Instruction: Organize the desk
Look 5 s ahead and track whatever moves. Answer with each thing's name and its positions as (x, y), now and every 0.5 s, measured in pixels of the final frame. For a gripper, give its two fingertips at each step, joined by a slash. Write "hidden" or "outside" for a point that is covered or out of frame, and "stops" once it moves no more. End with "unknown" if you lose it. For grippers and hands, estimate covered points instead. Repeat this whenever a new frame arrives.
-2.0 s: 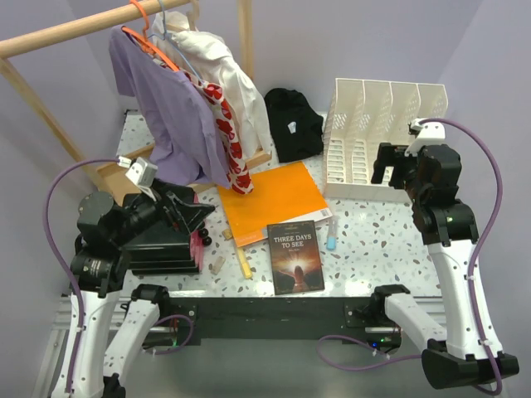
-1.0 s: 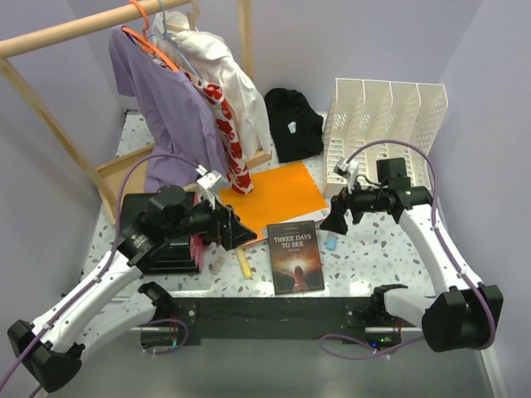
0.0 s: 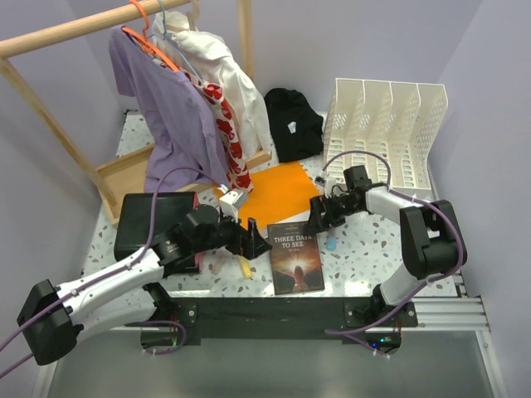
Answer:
dark paperback book: (295, 257) (295, 258) (296, 253) (304, 247) (302, 234) (303, 231) (296, 205) (295, 175) (313, 149) (331, 126) (341, 124)
robot's left gripper: (251, 235)/(271, 246) (252, 239)/(271, 247) (252, 238)/(272, 246) (256, 234)/(275, 243) (274, 222)/(287, 237) (290, 224)/(290, 225) (285, 208)/(286, 210) (282, 175)/(283, 177) (298, 151)/(300, 152) (321, 126)/(323, 126) (333, 123)/(335, 123)
robot's right gripper: (304, 233)/(318, 227) (305, 235)/(308, 234) (310, 228)/(310, 228) (317, 224)/(318, 223) (319, 213)/(319, 212) (320, 213)/(320, 211) (328, 220)/(339, 194) (349, 193)/(376, 181) (356, 191)/(384, 183) (361, 188)/(391, 182) (363, 187)/(394, 182)

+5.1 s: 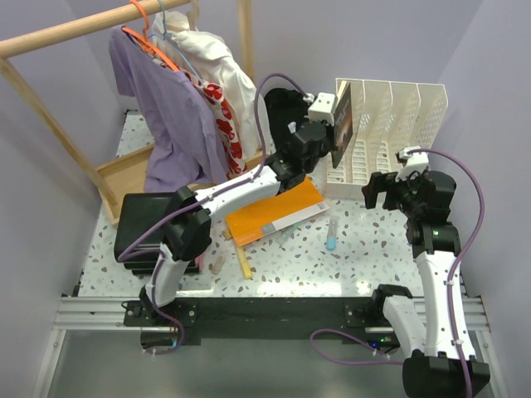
dark paperback book: (342, 124) (340, 131) (339, 137) (337, 142) stops
robot's left gripper: (335, 124)/(337, 124) (335, 131)/(337, 131) (330, 130)/(351, 131) (309, 116)/(341, 124) (270, 163)/(296, 182) (213, 191)/(241, 208) (187, 196)/(219, 208) (163, 196)/(198, 201) stops
robot's right gripper: (364, 187)/(395, 182) (365, 187)/(395, 182) (364, 187)/(395, 183) (356, 192)/(384, 183) (334, 223)/(347, 200) (295, 244)/(293, 211) (262, 248)/(258, 218) (259, 243)/(257, 218) (258, 232)/(257, 227) (258, 230)/(258, 229) (273, 211)/(273, 211)

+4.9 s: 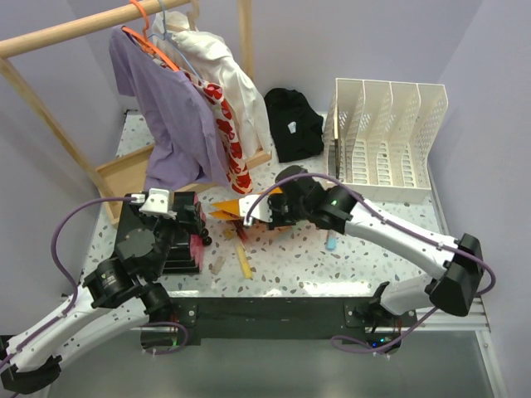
orange folder: (259, 207) (286, 189) (313, 170) (347, 145) (390, 109) (394, 100) (389, 92) (393, 75) (393, 71) (383, 75) (413, 73)
robot's right gripper: (268, 214)/(268, 213) (313, 196)/(313, 196) (344, 173)/(344, 173) (370, 132)/(371, 132) (417, 105)/(418, 105) (423, 97)/(424, 97) (401, 86)/(402, 86) (405, 70)/(405, 70) (405, 68)/(406, 68) (407, 69)/(408, 69) (437, 70)/(438, 70)

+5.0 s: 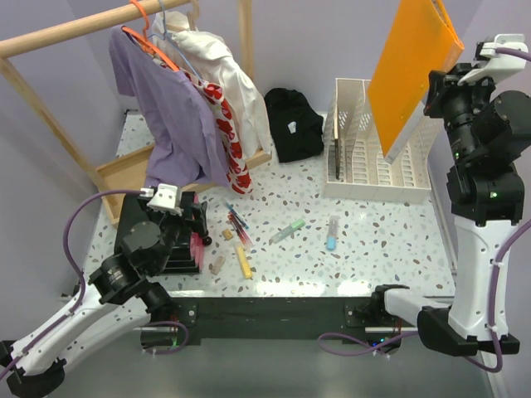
orange folder: (413, 73) (400, 77) (390, 88) (385, 111) (374, 108) (372, 113) (370, 119) (364, 126) stops
robot's left gripper: (172, 194)/(205, 201) (172, 194)/(205, 201) (172, 194)/(205, 201) (172, 194)/(205, 201) (175, 194)/(208, 201) (175, 194)/(208, 202) (178, 196)/(211, 204) (200, 201)/(229, 210) (222, 208)/(249, 214) (242, 226)/(271, 225) (234, 231)/(261, 215)
robot's right gripper: (436, 70)/(437, 70) (419, 73)/(420, 73) (404, 80)/(405, 80) (401, 106)/(401, 105) (385, 106)/(385, 106) (380, 118)/(381, 117) (365, 128)/(392, 118) (354, 158)/(382, 139) (336, 203)/(353, 183) (338, 202)/(356, 184) (339, 201)/(359, 185)

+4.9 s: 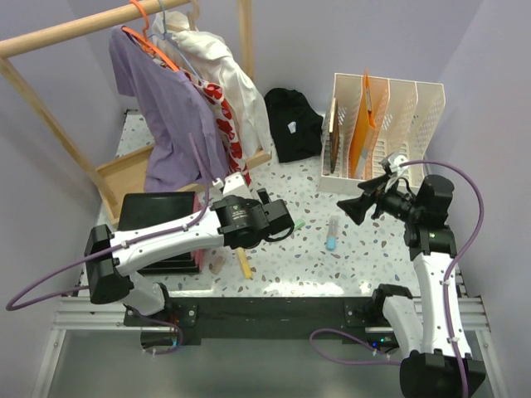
pink drawer with black knob: (169, 225) (169, 225) (169, 225) (169, 225) (169, 225) (169, 225) (179, 225) (202, 226) (214, 228) stops
robot's left gripper: (240, 231)/(268, 218) (222, 223)/(251, 208) (196, 176)/(230, 182) (177, 172)/(214, 177) (153, 182)/(189, 181) (150, 188)/(186, 186) (153, 189)/(188, 188) (164, 191)/(198, 191) (177, 191)/(210, 193) (182, 192)/(215, 195) (182, 194)/(214, 197)
robot's right gripper: (339, 202)/(358, 184) (335, 208)/(352, 189) (289, 245)/(286, 214) (233, 241)/(234, 212) (205, 232)/(212, 214) (196, 232)/(202, 219) (202, 230)/(205, 223) (232, 232)/(234, 224) (239, 231)/(244, 213) (239, 231)/(244, 214) (248, 236)/(249, 213)

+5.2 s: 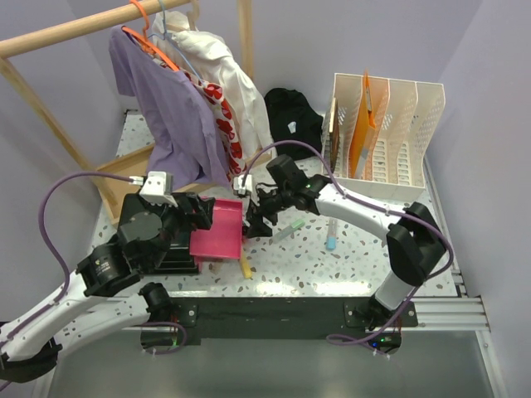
pink drawer with black knob: (217, 228) (210, 227) (199, 226) stops
green highlighter: (287, 231) (287, 231) (287, 231) (287, 231) (287, 231) (289, 232) (292, 232) (287, 227) (269, 216) (220, 199) (207, 199)
robot's left gripper: (181, 195)/(214, 198) (178, 197)/(210, 199) (176, 199)/(207, 201) (191, 200)/(222, 205) (248, 210)/(273, 226) (285, 222)/(301, 238) (286, 227)/(296, 240) (286, 233)/(290, 238) (267, 213)/(273, 218) (217, 200)/(224, 203) (203, 201)/(211, 203)
robot's right gripper: (247, 236)/(247, 216) (237, 234)/(237, 224) (226, 235)/(225, 219) (256, 220)/(256, 196) (308, 211)/(322, 190) (330, 193)/(351, 177) (332, 192)/(352, 177) (332, 193)/(353, 178) (331, 194)/(352, 180) (329, 199)/(348, 185) (328, 200)/(345, 184)

